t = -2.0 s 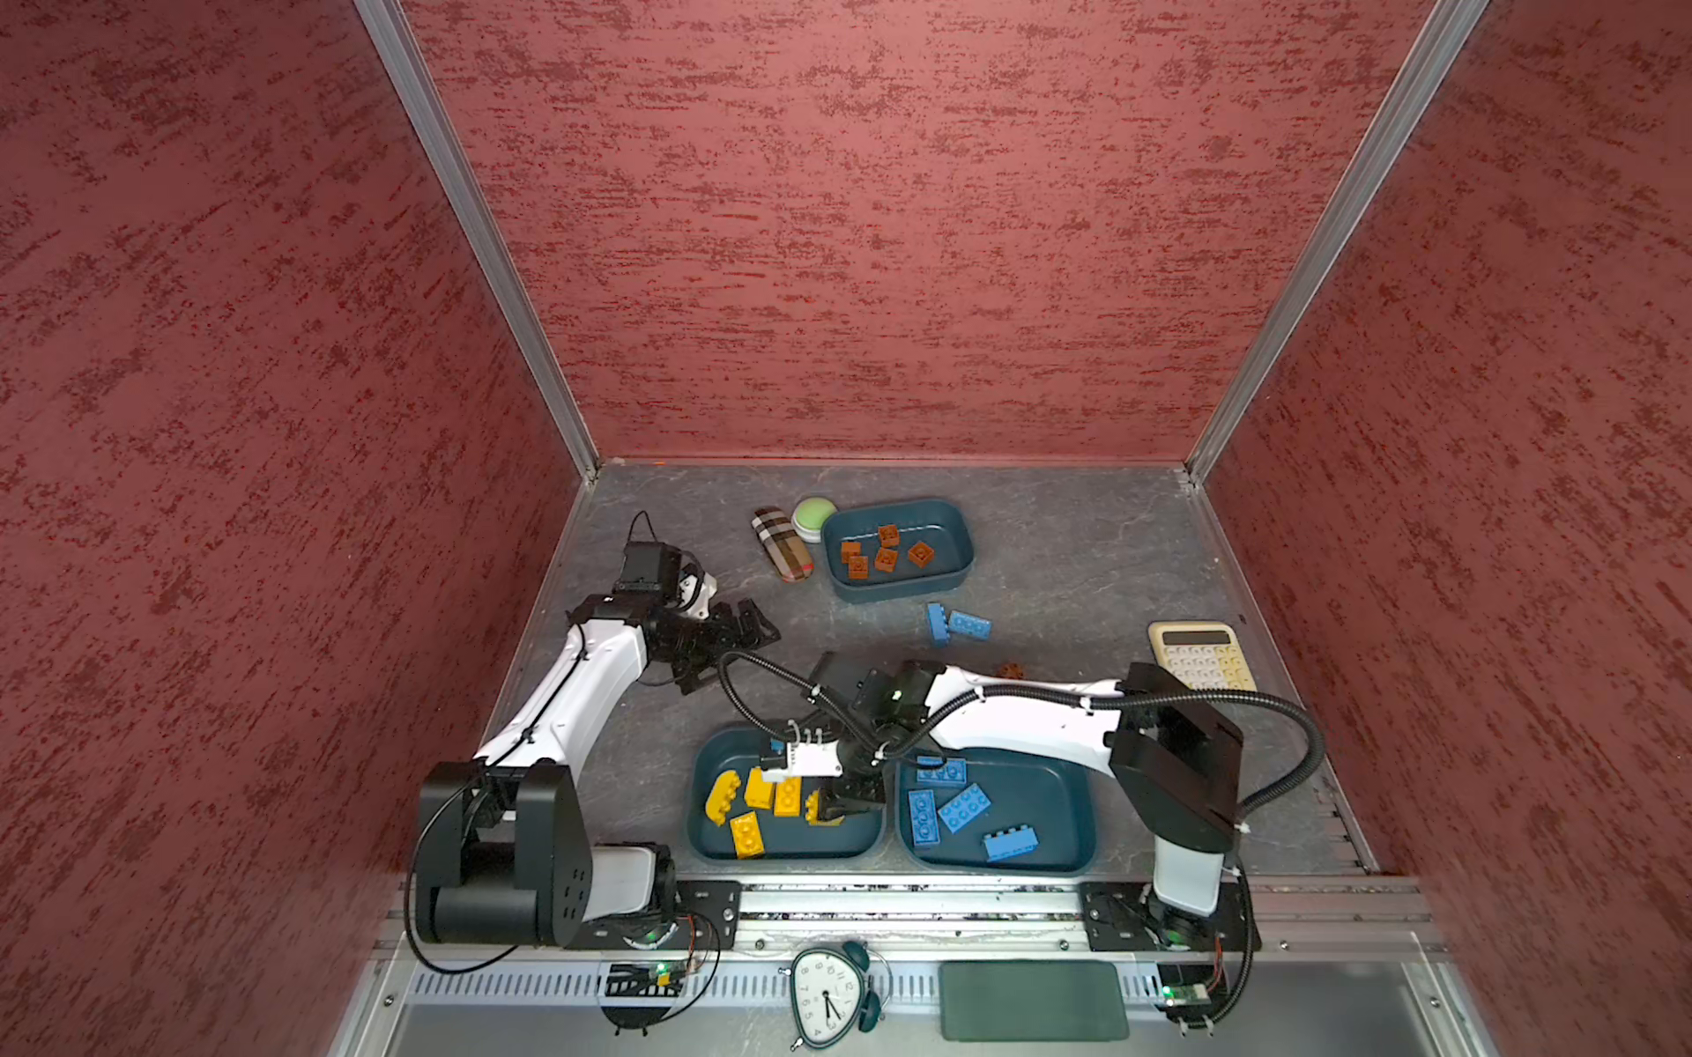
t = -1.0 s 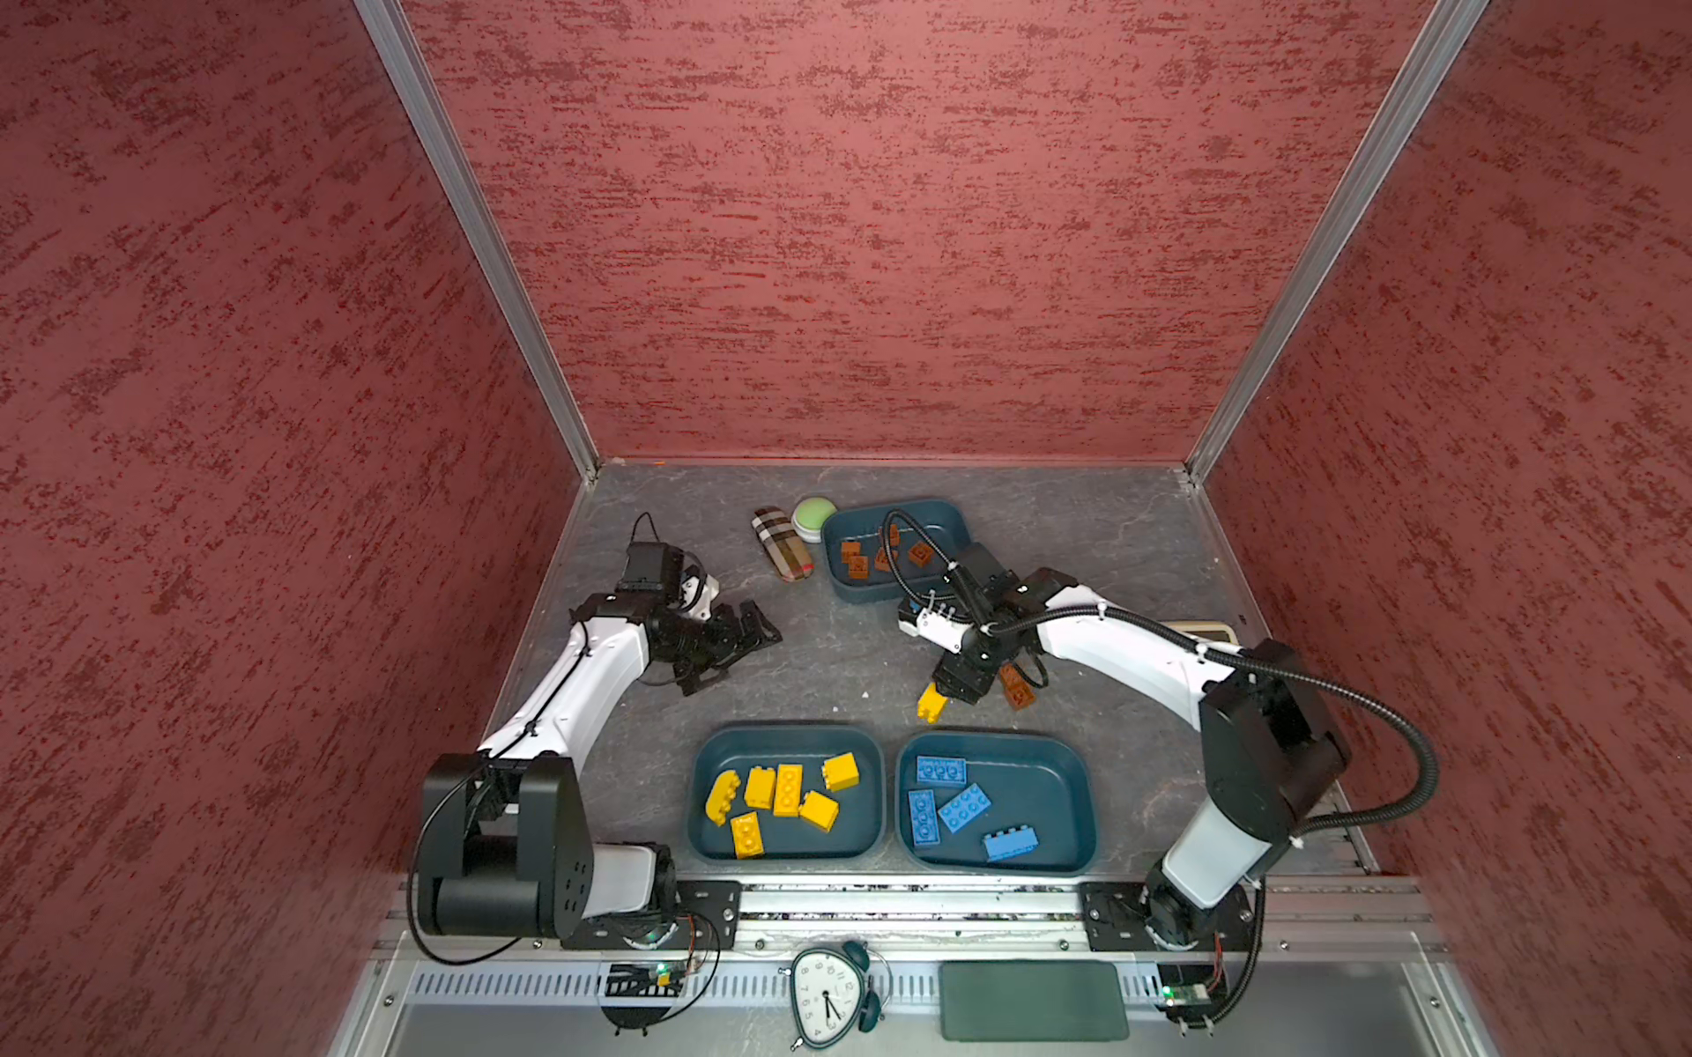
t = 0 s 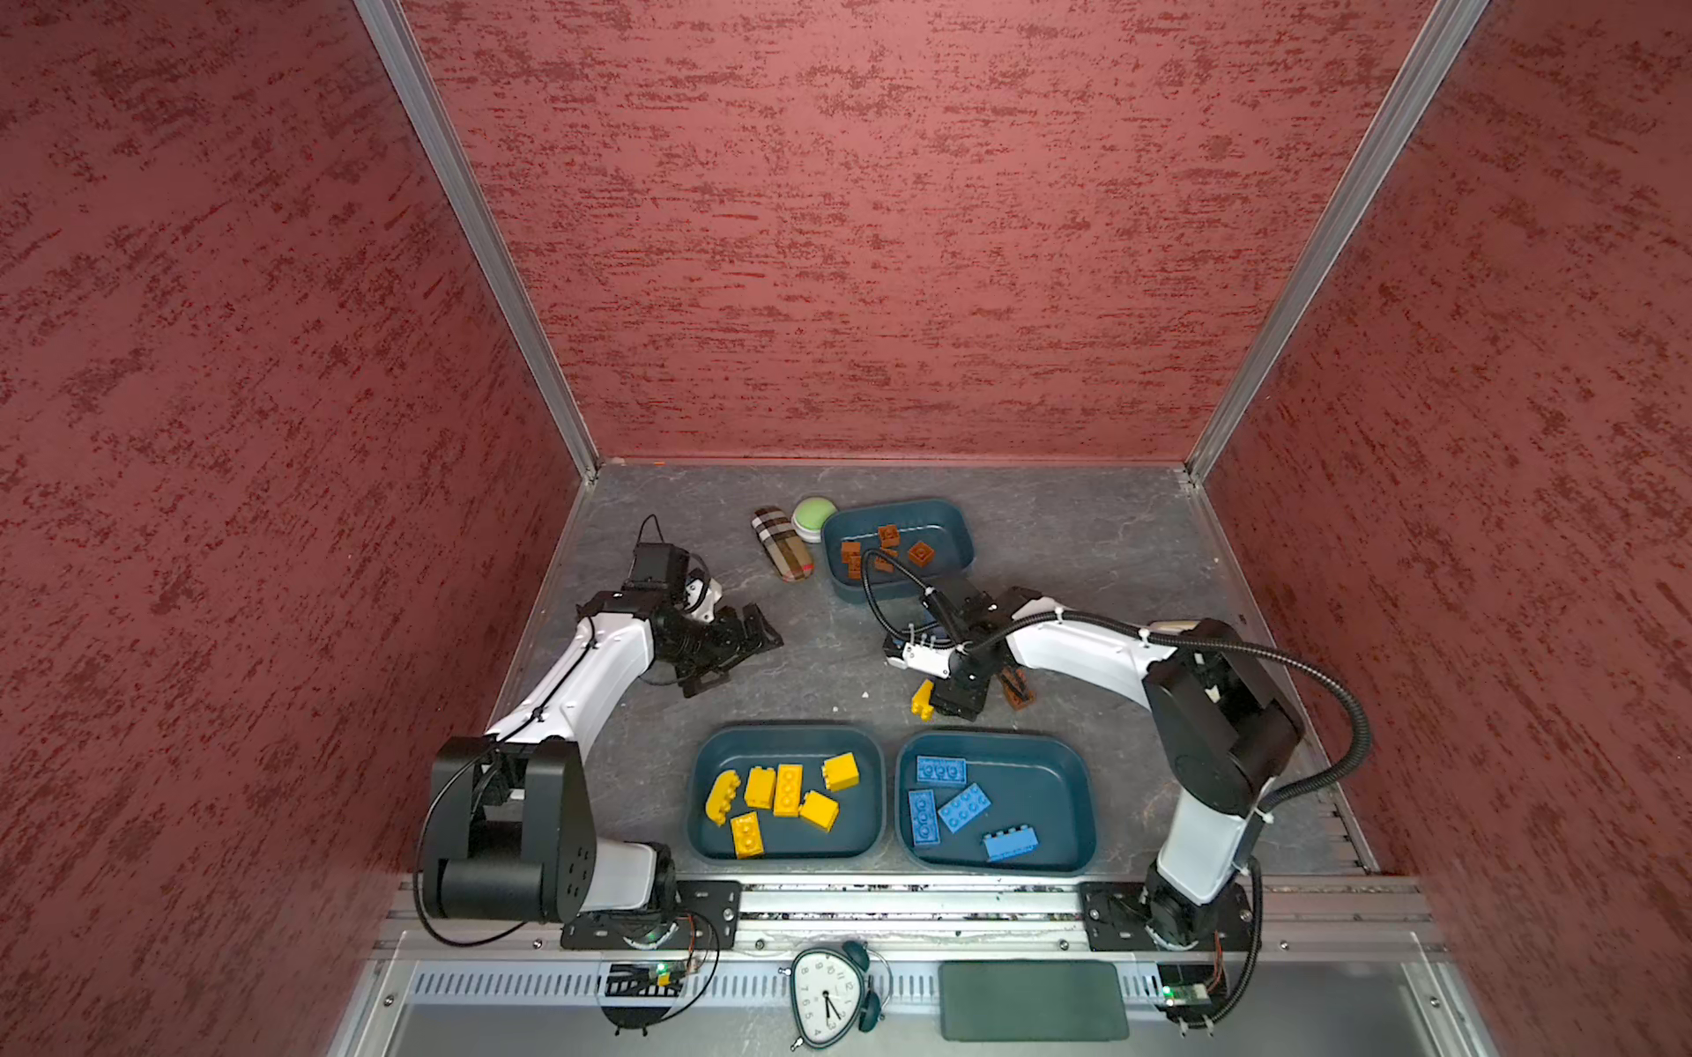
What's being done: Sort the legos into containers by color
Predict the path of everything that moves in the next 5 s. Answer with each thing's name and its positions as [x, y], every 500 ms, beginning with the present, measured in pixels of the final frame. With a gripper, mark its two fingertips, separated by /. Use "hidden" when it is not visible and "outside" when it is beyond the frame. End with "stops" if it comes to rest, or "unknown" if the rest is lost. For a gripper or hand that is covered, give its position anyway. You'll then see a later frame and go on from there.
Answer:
yellow lego brick: [923, 698] [906, 686] [899, 676] hidden [843, 698] [838, 789] [850, 830] stops
robot's right gripper: [941, 714]/[952, 674] [920, 700]/[930, 659] [903, 693]/[911, 653] [896, 681]/[899, 662] [861, 693]/[863, 670] [845, 812]/[842, 787] [846, 842]/[838, 797] [872, 729]/[878, 679] [927, 631]/[959, 605] [922, 631]/[951, 619] [927, 623]/[940, 617]

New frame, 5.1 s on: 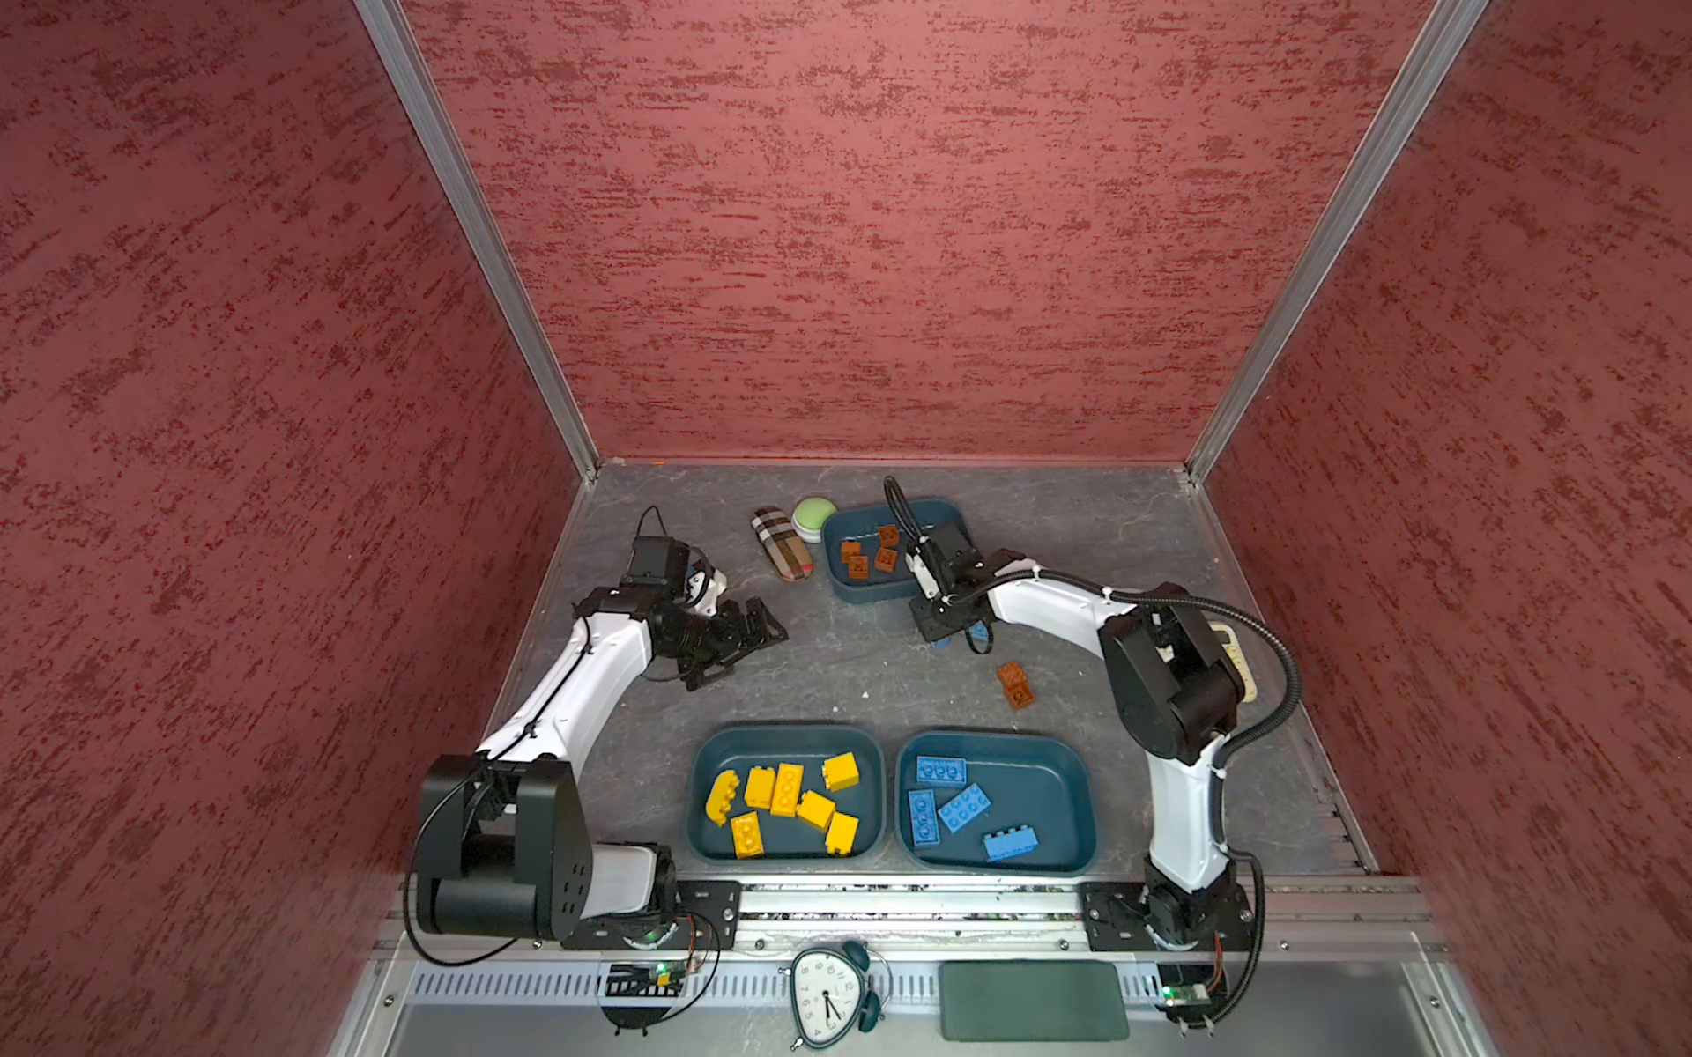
narrow blue lego brick: hidden [925, 653] [991, 750] [994, 770] [996, 790] stops
wide blue lego brick: [968, 624] hidden [968, 624] [968, 624] [968, 624] hidden hidden hidden hidden hidden [1031, 790]
robot's left gripper: [736, 668]/[786, 637] [746, 669]/[796, 638] [761, 667]/[809, 637] [763, 659]/[812, 631] [764, 657]/[811, 628] [758, 655]/[805, 624] [757, 657]/[804, 626] [757, 657]/[804, 627] [764, 656]/[811, 626] [778, 652]/[824, 623] [780, 650]/[826, 622]
robot's right gripper: [927, 623]/[939, 618] [919, 649]/[930, 642] [985, 748]/[998, 743] [968, 735]/[1003, 723] [968, 642]/[999, 617] [954, 634]/[973, 605] [957, 633]/[968, 612] [966, 633]/[974, 619] [957, 682]/[972, 672] [999, 788]/[1021, 783] [995, 704]/[1038, 701]

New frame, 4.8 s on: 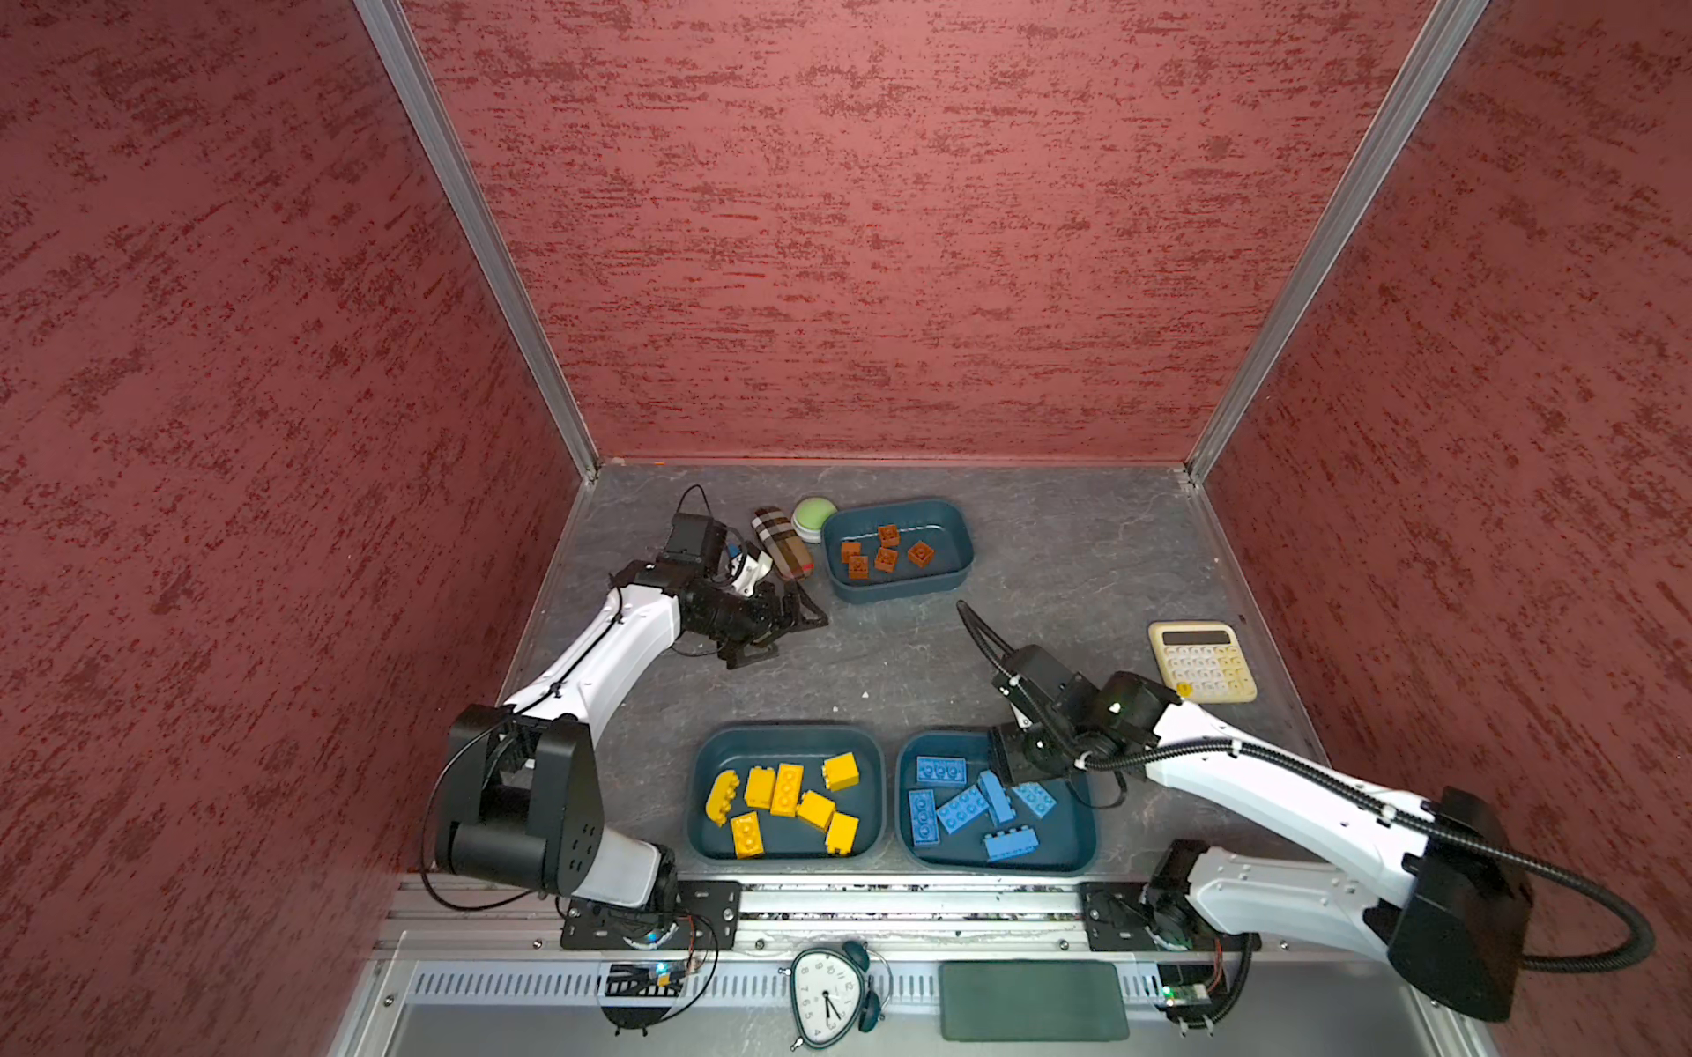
brown lego brick: hidden [1018, 695] [1018, 695] hidden hidden hidden hidden [933, 539] stops
robot's left gripper: [780, 650]/[826, 622] [779, 646]/[825, 618] [777, 640]/[822, 612] [775, 639]/[821, 611] [774, 641]/[820, 612] [771, 636]/[816, 608] [777, 619]/[820, 589] stops
robot's right gripper: [991, 764]/[1033, 757] [1002, 682]/[1044, 678] [1000, 683]/[1034, 677] [1005, 698]/[1031, 695] [1008, 687]/[1028, 685] [947, 586]/[966, 584] [925, 512]/[942, 510] [933, 535]/[965, 530] [989, 647]/[1028, 643] [994, 676]/[1026, 673] [1002, 672]/[1021, 668]

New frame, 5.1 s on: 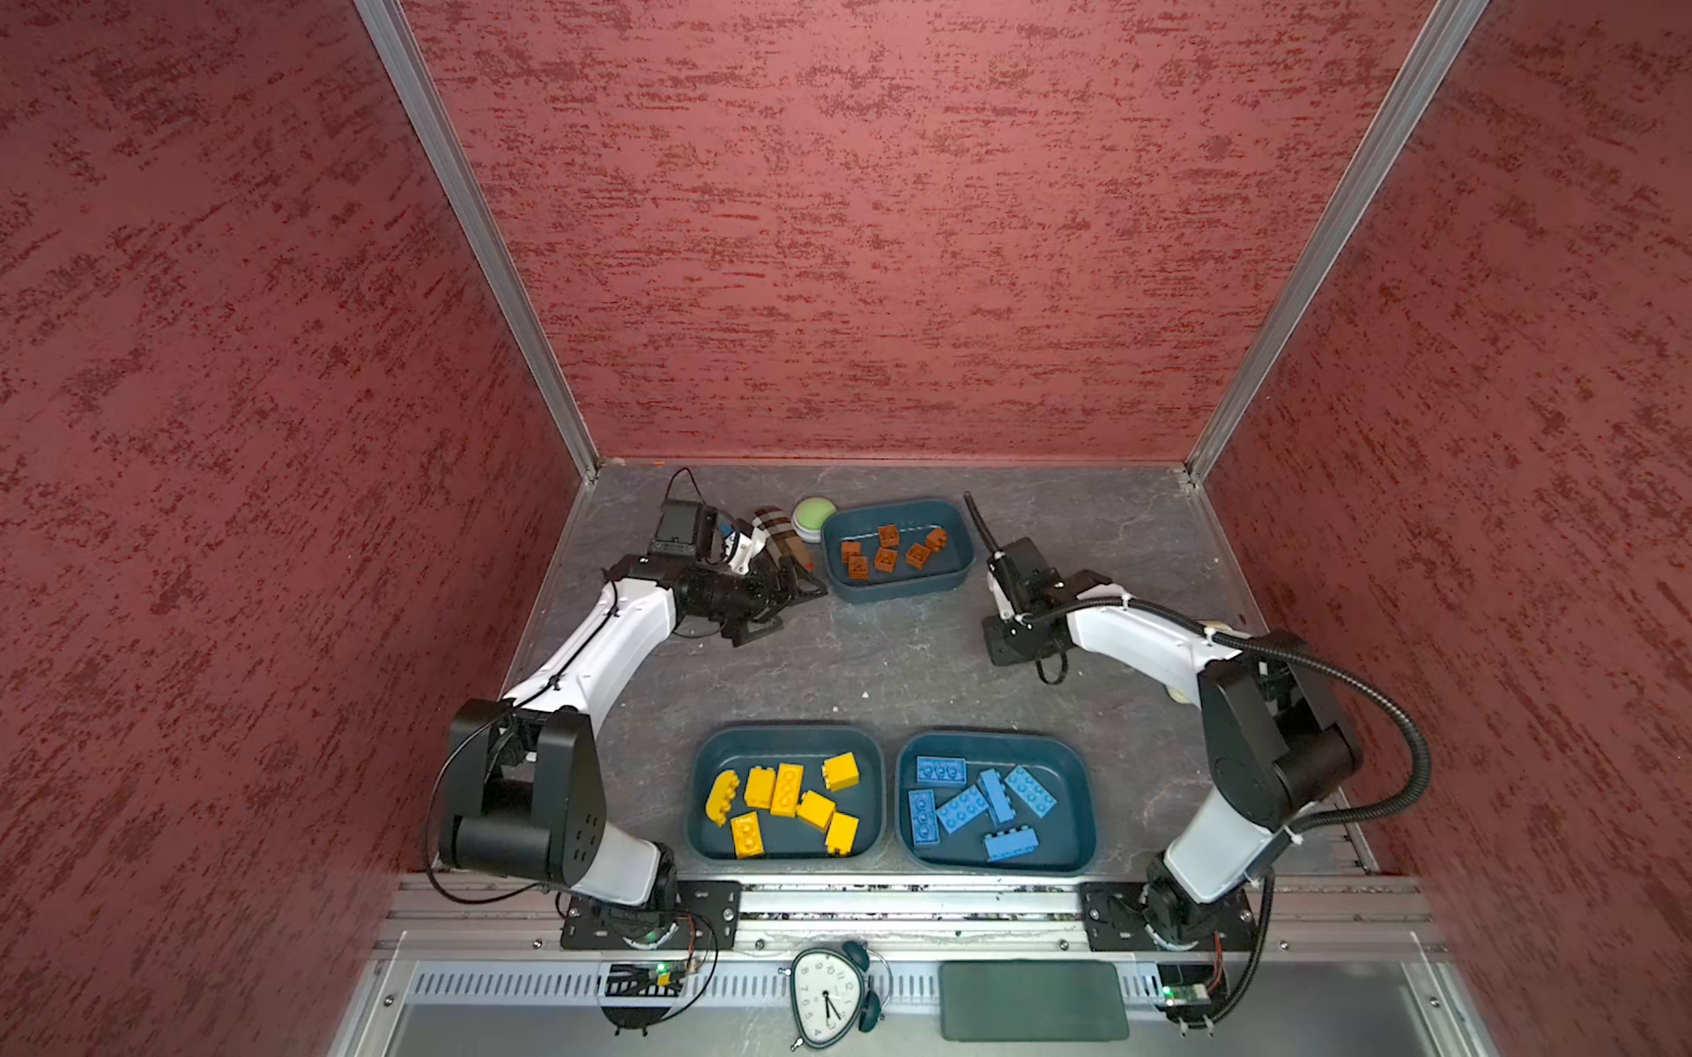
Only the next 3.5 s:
robot's left gripper: [783, 623]/[824, 591] [784, 622]/[825, 591] [749, 604]/[797, 577] [654, 588]/[715, 571] [646, 599]/[708, 591] [668, 597]/[729, 596] [667, 582]/[728, 582] [666, 580]/[727, 580]
robot's right gripper: [995, 651]/[1014, 647] [942, 538]/[960, 536] [963, 532]/[1004, 526] [1077, 570]/[1138, 577] [1086, 590]/[1147, 596] [1093, 592]/[1156, 598] stops

